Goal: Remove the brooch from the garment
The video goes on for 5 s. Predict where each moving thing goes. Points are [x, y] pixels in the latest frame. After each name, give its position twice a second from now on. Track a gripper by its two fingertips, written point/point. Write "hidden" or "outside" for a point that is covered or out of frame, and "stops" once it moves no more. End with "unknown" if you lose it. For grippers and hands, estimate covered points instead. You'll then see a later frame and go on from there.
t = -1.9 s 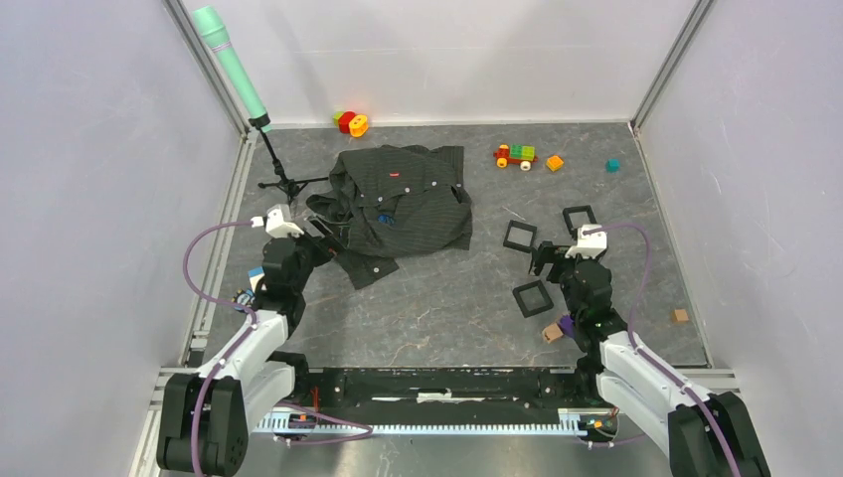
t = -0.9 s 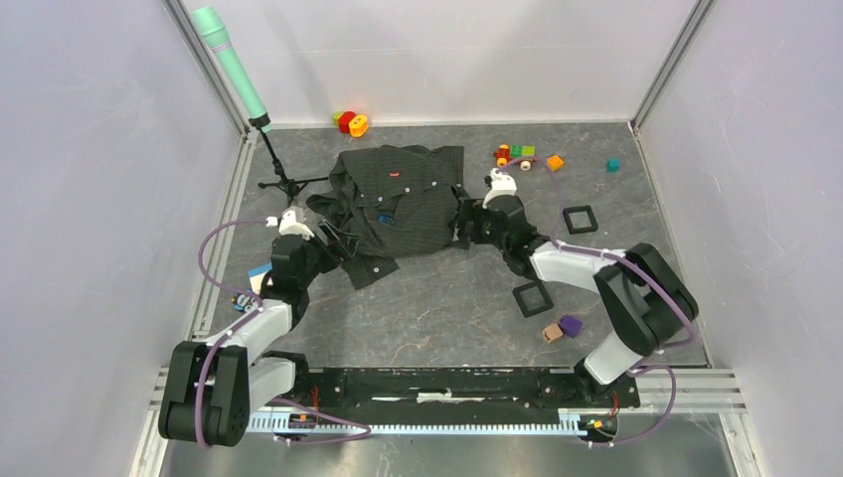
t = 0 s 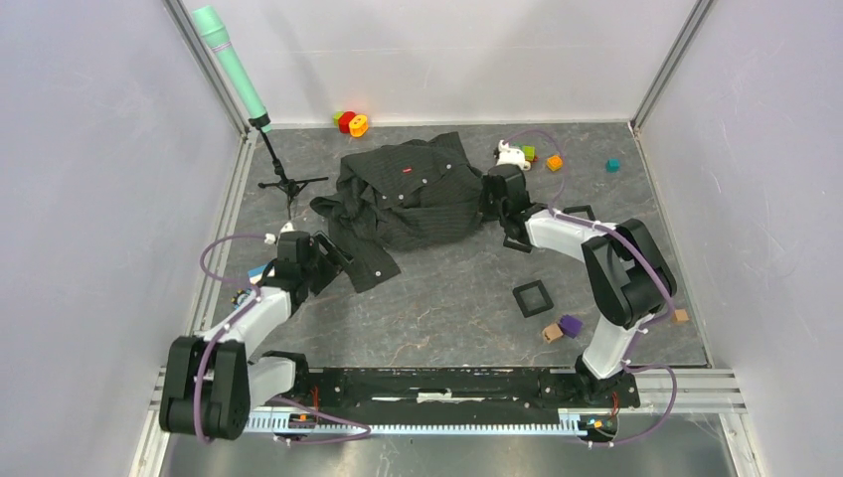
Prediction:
round blue and white brooch: hidden hidden hidden hidden hidden hidden [444, 256] [440, 250] [438, 219] [404, 232] [390, 249]
dark pinstriped shirt: [400, 202] [410, 200] [415, 197] [416, 200] [418, 215] [423, 237] [425, 250] [420, 247] [410, 229] [393, 230] [385, 233]
black square frame: [520, 236] [520, 236] hidden hidden [520, 236] [526, 247] [529, 254] hidden [527, 256] stops
robot's left gripper: [331, 276]/[351, 258] [344, 261]/[356, 251] [339, 252]/[339, 252] [302, 248]/[302, 248] [285, 243]/[285, 243] [305, 230]/[323, 215] [368, 239]/[397, 233] [387, 230]/[387, 230] [371, 171]/[371, 171] [339, 171]/[339, 171] [347, 181]/[347, 181]
robot's right gripper: [485, 197]/[485, 197] [472, 179]/[498, 175] [397, 216]/[414, 203] [402, 235]/[402, 235] [447, 257]/[447, 257] [435, 337]/[444, 313] [470, 293]/[495, 281] [476, 278]/[476, 278] [496, 201]/[496, 201] [497, 209]/[507, 206] [430, 283]/[452, 263]

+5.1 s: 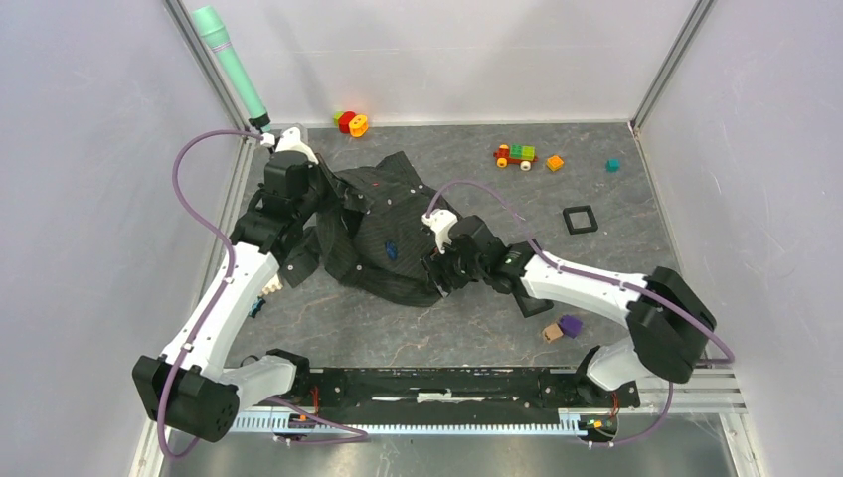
round blue and white brooch: [390, 250] [438, 252] [435, 275] [437, 277] [435, 275] [429, 272] [425, 272] hidden hidden [420, 257] [429, 273]
dark pinstriped shirt: [385, 233] [409, 233] [412, 246] [413, 246] [412, 248] [411, 251] stops
robot's left gripper: [344, 183]/[344, 183] [353, 242]/[353, 242] [359, 249]/[388, 247] [370, 245]/[407, 254] [345, 250]/[380, 252] [405, 245]/[429, 252] [415, 260]/[433, 265] [418, 272]/[439, 278] [420, 272]/[423, 273] [416, 262]/[416, 262] [428, 279]/[428, 279]
robot's right gripper: [431, 282]/[450, 265] [487, 249]/[487, 249] [476, 281]/[486, 274] [462, 277]/[488, 265] [469, 269]/[471, 268] [452, 256]/[452, 256] [451, 256]/[451, 256] [450, 258]/[450, 258] [450, 258]/[450, 258] [452, 260]/[452, 260] [449, 277]/[467, 258]

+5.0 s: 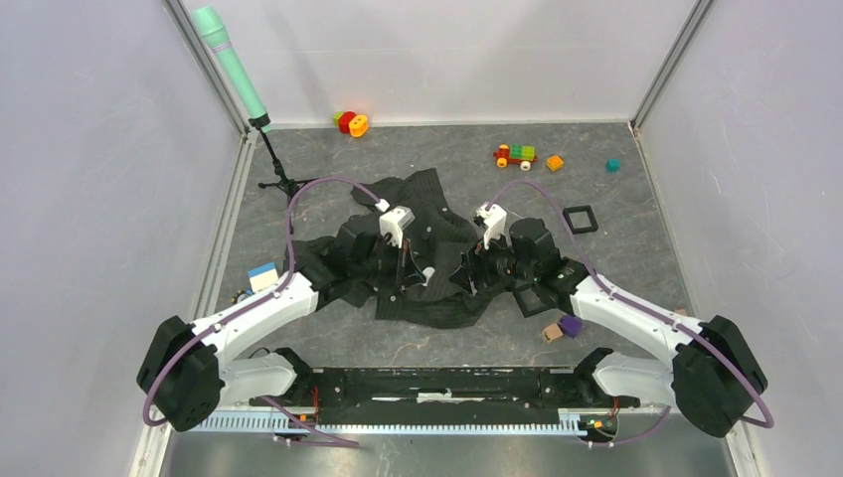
round blue and white brooch: [428, 273] [434, 274] [434, 270] [422, 283] [419, 291] [420, 291] [427, 298] stops
dark pinstriped shirt: [411, 254] [413, 260] [414, 265] stops
robot's left gripper: [425, 278]/[425, 278] [434, 277]/[434, 277] [431, 276]/[431, 276] [425, 261]/[426, 262] [413, 246]/[429, 253] [413, 279]/[419, 281] [426, 290]/[431, 291] stops
robot's right gripper: [450, 278]/[469, 260] [440, 272]/[447, 258] [441, 276]/[445, 266] [442, 281]/[443, 278] [446, 269]/[446, 269] [449, 272]/[449, 272] [450, 274]/[450, 274] stops

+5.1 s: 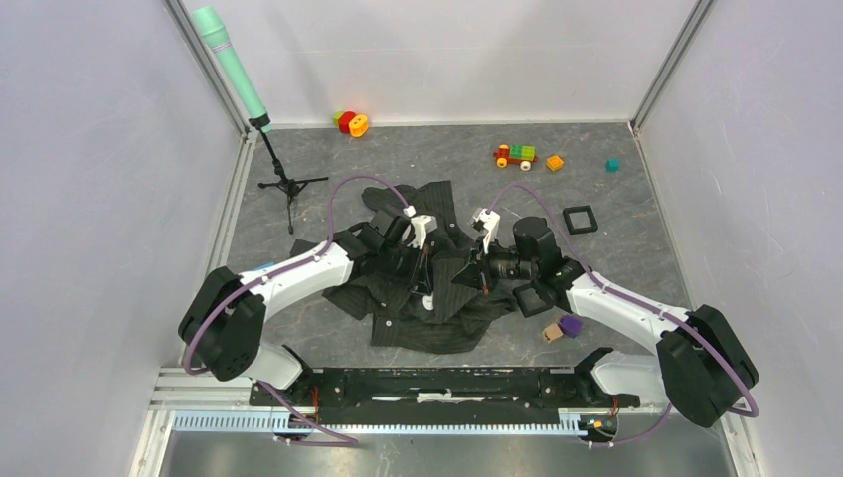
round blue and white brooch: [428, 302] [427, 264] [423, 248] [424, 208] [424, 198] stops
robot's left gripper: [430, 292]/[430, 292] [425, 256]/[425, 256] [419, 243]/[419, 243] [417, 204]/[417, 204] stops
robot's right gripper: [453, 279]/[453, 279] [441, 290]/[441, 290] [442, 287]/[444, 285] [447, 265]/[467, 256] [445, 230]/[458, 224] [430, 218]/[434, 213] [425, 210]/[426, 208] [423, 209]/[424, 208] stops

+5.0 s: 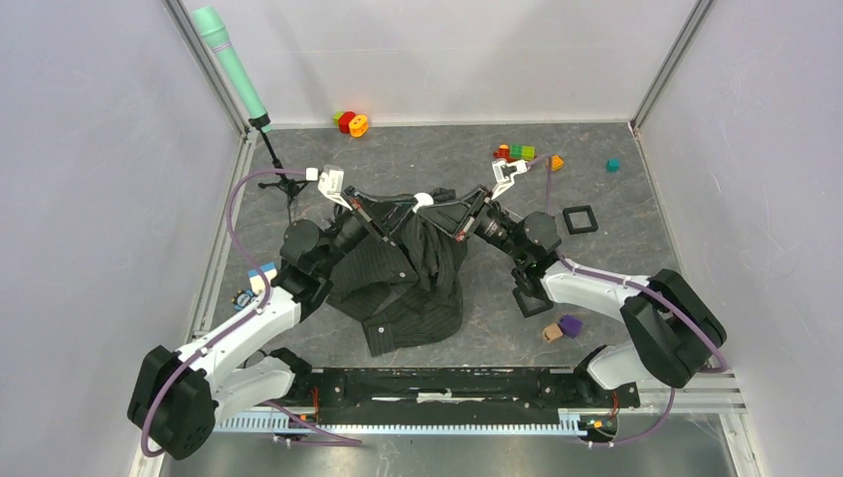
round blue and white brooch: [423, 200] [423, 219] [419, 229] [420, 229] [417, 230] [415, 228] [414, 225] [412, 225] [409, 219] [414, 224] [409, 233]
robot's left gripper: [417, 200]/[417, 200] [424, 220]/[424, 220] [420, 229]/[421, 232] [415, 232]/[415, 233] [413, 236]/[413, 236] [411, 235]/[411, 235] [409, 231]/[409, 231] [408, 231]/[408, 231] [405, 227]/[405, 227] [412, 231]/[412, 231] [405, 237]/[405, 237]
robot's right gripper: [418, 210]/[418, 210] [419, 228]/[420, 227] [419, 236]/[419, 236] [421, 236]/[421, 235] [421, 236]/[422, 234] [420, 233]/[420, 231] [418, 230]/[418, 228] [415, 230]/[415, 230] [410, 225]/[410, 225] [412, 233]/[413, 232] [426, 248]/[433, 240]

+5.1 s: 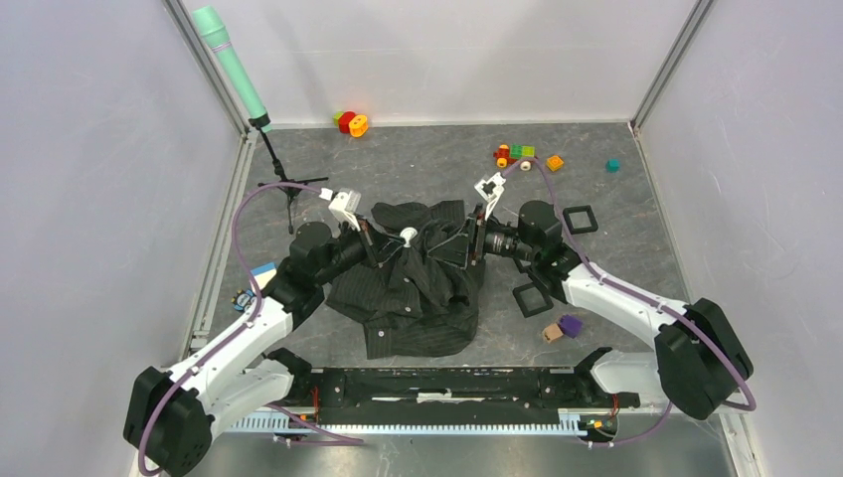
round blue and white brooch: [408, 235] [402, 254] [389, 265] [391, 271] [402, 265] [410, 248] [407, 243] [406, 243] stops
dark pinstriped shirt: [404, 279] [404, 279] [396, 274] [383, 262] [374, 244] stops
robot's left gripper: [403, 239]/[403, 239] [398, 254]/[398, 254] [371, 256]/[371, 256] [386, 274]/[386, 274] [399, 266]/[399, 266] [404, 251]/[404, 251] [401, 246]/[401, 246] [400, 245]/[400, 245] [398, 250]/[398, 250] stops
robot's right gripper: [430, 252]/[437, 243] [448, 256]/[460, 250] [453, 284]/[472, 272] [411, 254]/[432, 247] [441, 222]/[471, 211] [442, 272]/[457, 259] [414, 263]/[422, 248] [408, 253]/[414, 242] [405, 252]/[410, 244] stops

